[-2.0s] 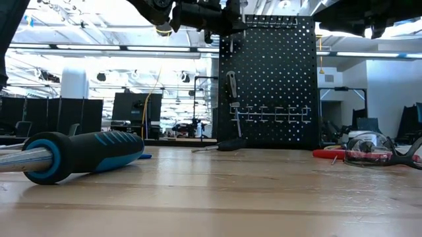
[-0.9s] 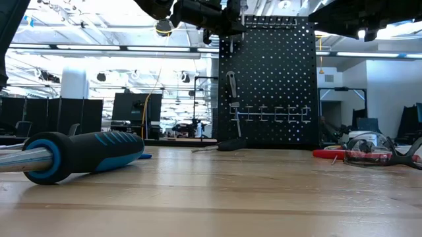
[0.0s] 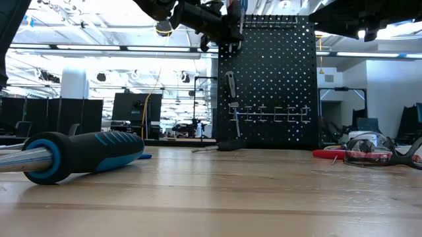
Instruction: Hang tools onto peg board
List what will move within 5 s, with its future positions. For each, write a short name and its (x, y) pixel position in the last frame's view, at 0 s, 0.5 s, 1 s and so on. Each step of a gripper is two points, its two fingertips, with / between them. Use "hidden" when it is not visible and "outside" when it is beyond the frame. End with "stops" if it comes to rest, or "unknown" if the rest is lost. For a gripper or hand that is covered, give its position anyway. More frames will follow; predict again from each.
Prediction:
robot's left gripper: (241, 39)/(242, 38) (240, 47)/(247, 42) (246, 47)/(254, 44) (209, 75)/(213, 76) (96, 100)/(87, 101) (40, 125)/(54, 109) outside outside outside outside (83, 105)/(78, 104)
robot's right gripper: (309, 18)/(314, 27) (309, 18)/(314, 27) (309, 21)/(314, 29) (309, 24)/(314, 32) (309, 25)/(314, 33) (306, 25)/(310, 34) (306, 25)/(310, 33) (306, 25)/(310, 33) (306, 20)/(308, 30) (291, 11)/(278, 25) (229, 53)/(225, 55)

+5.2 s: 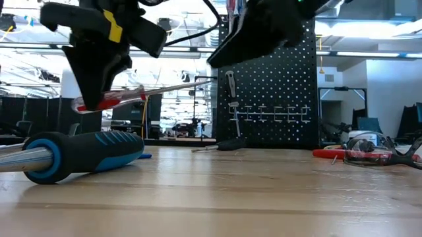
red clear-handled screwdriver: (134, 95) (137, 95) (136, 95) (139, 98) hidden hidden hidden hidden hidden (254, 5) (254, 12)
robot's left gripper: (95, 107)/(91, 106) (103, 107)/(99, 107) (104, 108)/(100, 107) (109, 108)/(105, 107) (123, 76)/(119, 81) (162, 61)/(166, 59) (174, 62)/(178, 62) (170, 65)/(174, 66) stops
robot's right gripper: (213, 69)/(211, 66) (200, 97)/(199, 93) (197, 93)/(196, 89) (198, 93)/(198, 93) (234, 115)/(234, 114) (257, 9)/(257, 10) (248, 17)/(248, 18) outside (252, 15)/(253, 16) (255, 21)/(255, 22) (252, 29)/(252, 30)

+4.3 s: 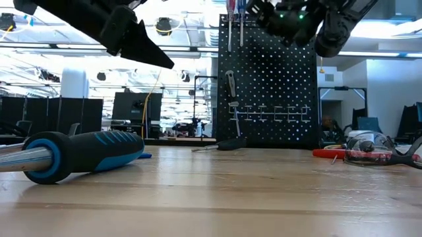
red clear-handled screwdriver: (255, 2) (254, 9) (253, 16) (253, 18) stops
blue T-handle hex key: (122, 156) (122, 156) (122, 156) (122, 156) (122, 156) (122, 156) (122, 156) (122, 156) (122, 156) (128, 156) (136, 156)
robot's left gripper: (171, 65)/(174, 65) (171, 65)/(174, 65) (171, 64)/(174, 65) (171, 65)/(174, 65) (171, 65)/(174, 65) (168, 72)/(169, 72) (176, 94)/(179, 90) (110, 120)/(93, 125) (108, 150)/(93, 154) (105, 170)/(100, 171) (134, 156)/(134, 156)
robot's right gripper: (256, 18)/(256, 18) (254, 23)/(254, 23) (249, 37)/(250, 38) (243, 56)/(249, 58) (238, 63)/(248, 63) (279, 87)/(280, 86) (269, 117)/(270, 117) (268, 125)/(268, 123) (266, 124)/(266, 123) (266, 125)/(267, 123) (269, 121)/(267, 119)

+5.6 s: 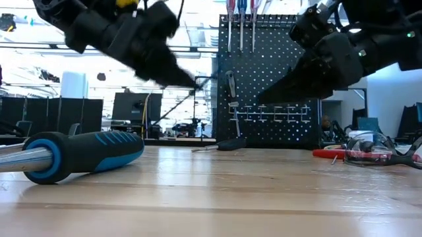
blue T-handle hex key: (188, 96) (200, 8) (200, 8) (208, 12) (223, 20) (238, 28) (253, 37) (262, 24) (266, 21) (266, 29) (266, 34)
robot's left gripper: (203, 83)/(203, 83) outside outside outside (210, 30)/(206, 25) (198, 55)/(195, 51) (185, 54)/(181, 50) (185, 50)/(181, 46) stops
robot's right gripper: (258, 98)/(255, 101) (205, 60)/(202, 71) (193, 43)/(191, 47) (194, 46)/(194, 46) (197, 70)/(197, 70) (221, 88)/(221, 88) (251, 78)/(251, 78) (266, 50)/(266, 50) (267, 49)/(267, 49) (264, 65)/(264, 65) (263, 71)/(263, 71)

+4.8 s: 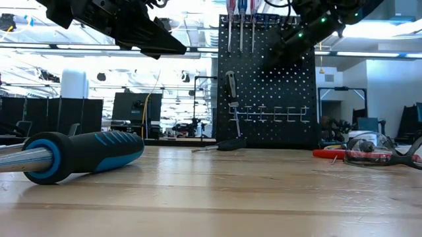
large black and blue screwdriver: (69, 157) (69, 157) (69, 157) (69, 157) (69, 157) (69, 157) (68, 155) (65, 149) (180, 85) (232, 26) (235, 8)
robot's left gripper: (185, 50)/(181, 46) (185, 50)/(181, 46) (184, 51)/(179, 47) (153, 94)/(148, 93) (78, 139)/(77, 139) (123, 104)/(129, 78) (112, 141)/(130, 132) (128, 164)/(134, 164) (233, 50)/(240, 47) outside outside
robot's right gripper: (263, 70)/(263, 70) (264, 74)/(266, 75) (281, 69)/(287, 73) (299, 80)/(291, 90) (284, 112)/(280, 116) (272, 114)/(269, 118) (277, 113)/(272, 116) (280, 112)/(273, 115) (275, 103)/(270, 107) (262, 61)/(256, 73) (231, 63)/(225, 74)

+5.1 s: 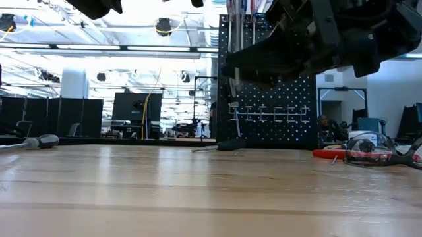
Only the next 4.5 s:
large black and blue screwdriver: (237, 5) (237, 7) (257, 25) (276, 10) (284, 5) (287, 4) (289, 8) (288, 16) (287, 19) (288, 20)
robot's left gripper: outside outside (218, 8)/outside (210, 40)/(219, 29) (212, 44)/(221, 35) stops
robot's right gripper: (229, 62)/(224, 72) (228, 73)/(227, 74) (249, 83)/(249, 84) (266, 47)/(267, 47) (278, 41)/(279, 41) (285, 42)/(285, 42) (289, 42)/(290, 42) (285, 56)/(286, 56) (287, 70)/(289, 70) (295, 74)/(302, 74)

